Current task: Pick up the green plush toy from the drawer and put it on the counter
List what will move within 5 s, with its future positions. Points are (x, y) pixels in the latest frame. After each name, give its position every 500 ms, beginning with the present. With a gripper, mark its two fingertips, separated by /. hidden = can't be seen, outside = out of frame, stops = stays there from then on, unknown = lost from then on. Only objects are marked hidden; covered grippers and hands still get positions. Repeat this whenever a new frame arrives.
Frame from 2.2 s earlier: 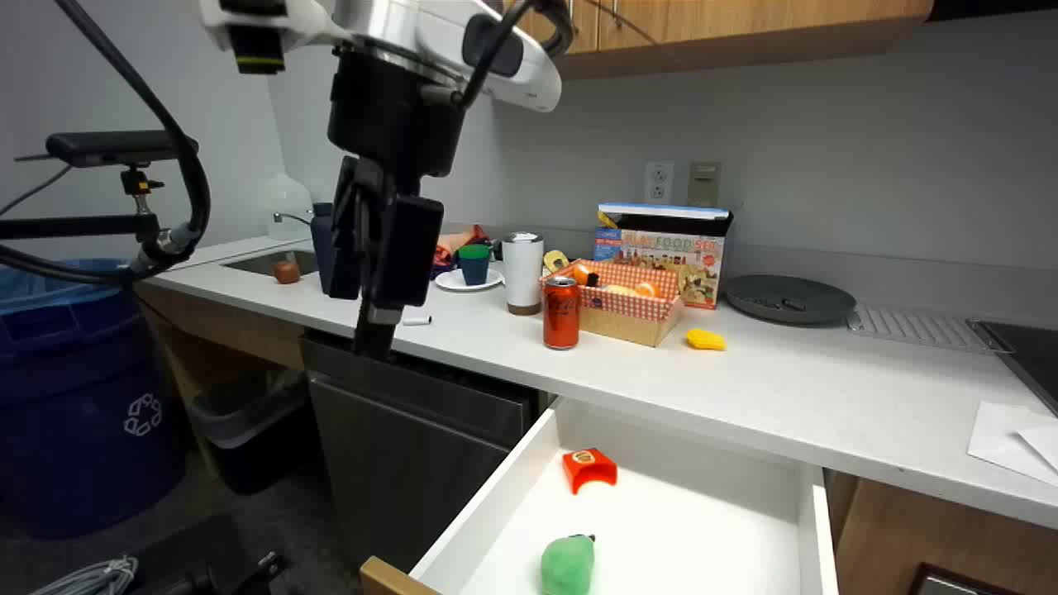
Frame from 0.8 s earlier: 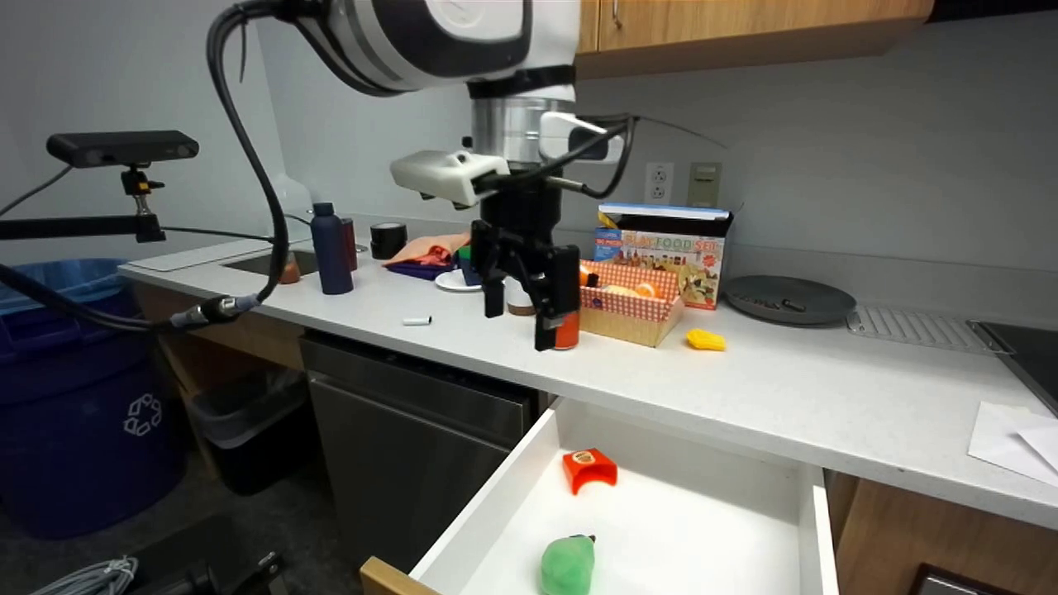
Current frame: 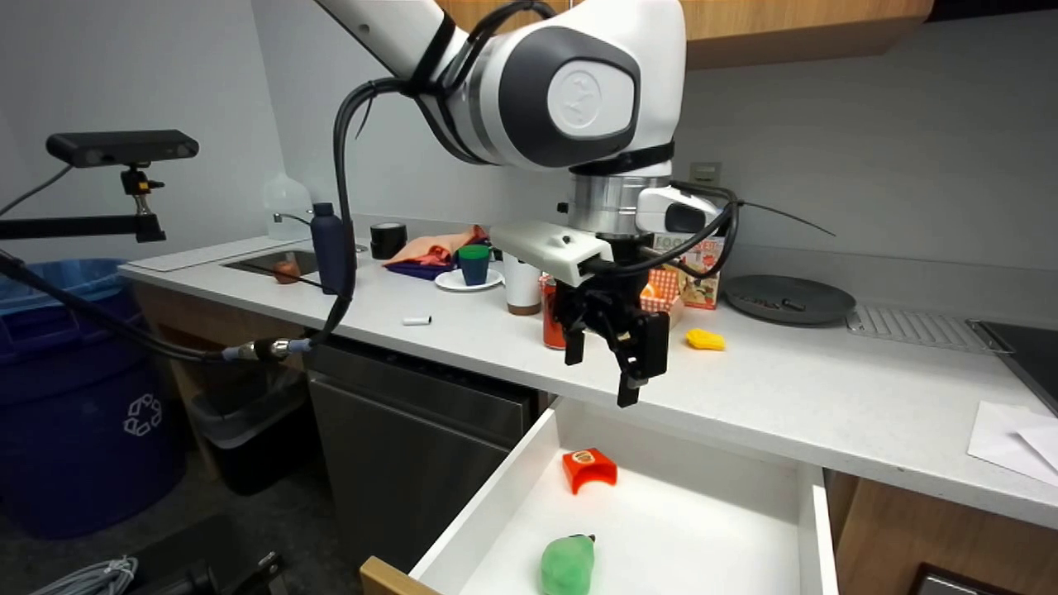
green plush toy: (567, 567) (567, 567) (567, 567) (567, 567) (573, 564) (582, 546) (579, 433) (560, 313) (562, 285) stops
gripper: (627, 403)/(577, 366) (628, 456)/(578, 411) (618, 552)/(572, 495) outside/(558, 542) outside/(572, 565) (599, 570)/(591, 559) (604, 452)/(595, 446) (579, 310)/(571, 307) (580, 285)/(572, 284) (589, 287)/(580, 285) (590, 286)/(581, 284)

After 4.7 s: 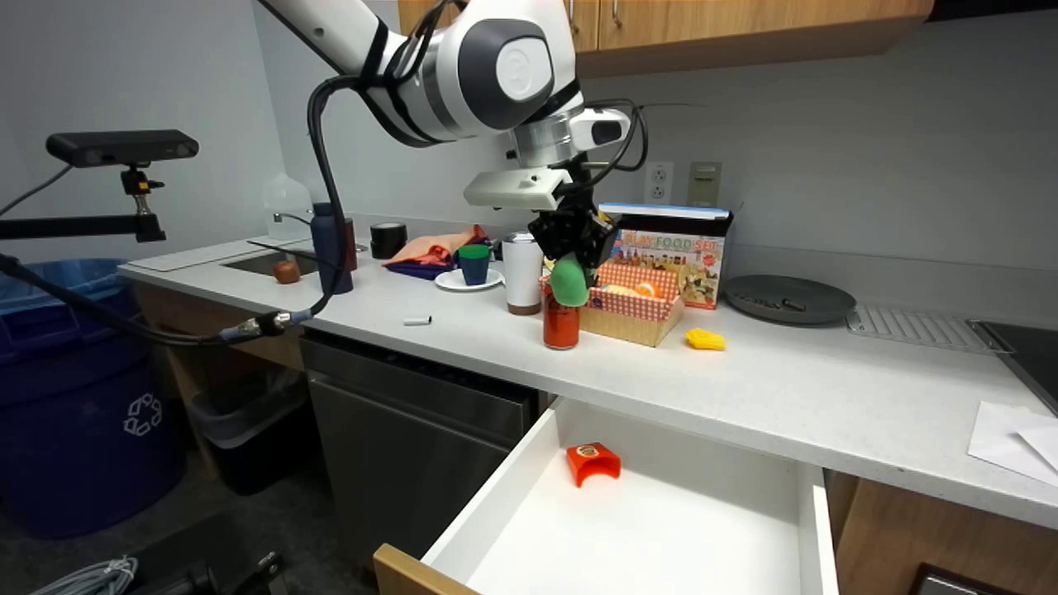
green plush toy: (569, 281) (569, 277) (577, 221) (594, 251) (611, 280) (620, 298) (620, 299) (620, 299) (620, 299) hidden hidden
gripper: (590, 286)/(581, 284) (590, 286)/(581, 284) (595, 224)/(586, 224) (614, 221)/(606, 221) (636, 240)/(611, 239) (649, 222)/(606, 221) (664, 207)/(615, 210) (697, 252)/(638, 252) (703, 349)/(639, 330) (678, 430)/(617, 388) (675, 432)/(615, 388)

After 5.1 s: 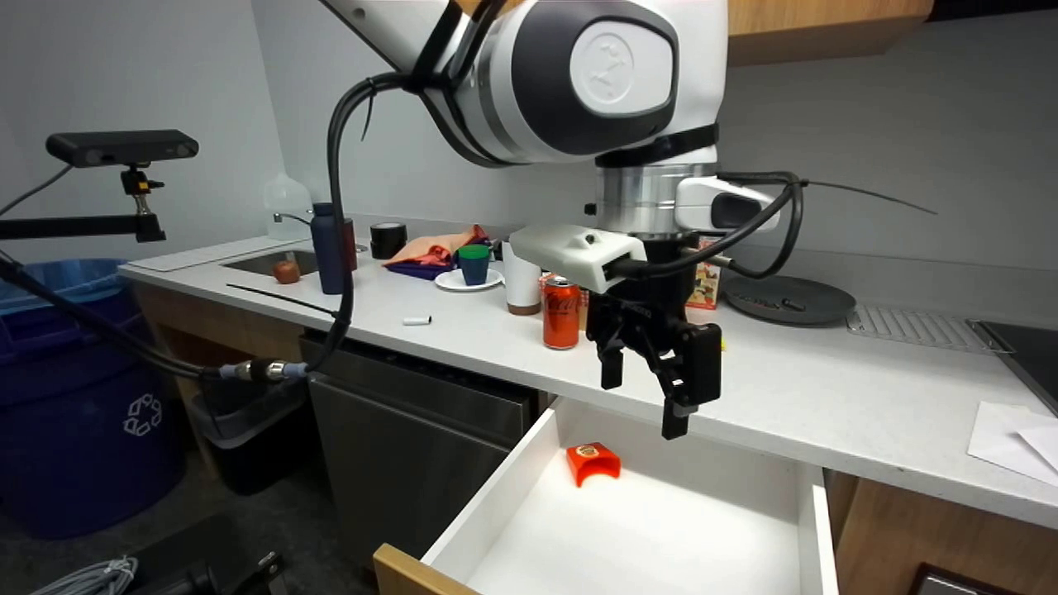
white drawer with wooden front: (628, 519) (628, 519) (628, 519) (628, 519) (628, 519) (630, 518) (640, 513) (666, 504) (680, 498) stops
red toy fry carton: (592, 463) (592, 463) (592, 463) (592, 463) (592, 463) (595, 458) (608, 435) hidden hidden hidden hidden
gripper: (675, 434)/(616, 390) (710, 509)/(652, 442) outside/(674, 593) outside outside outside outside (676, 581)/(663, 520) (659, 508)/(640, 458) (643, 480)/(605, 431) (614, 408)/(558, 370)

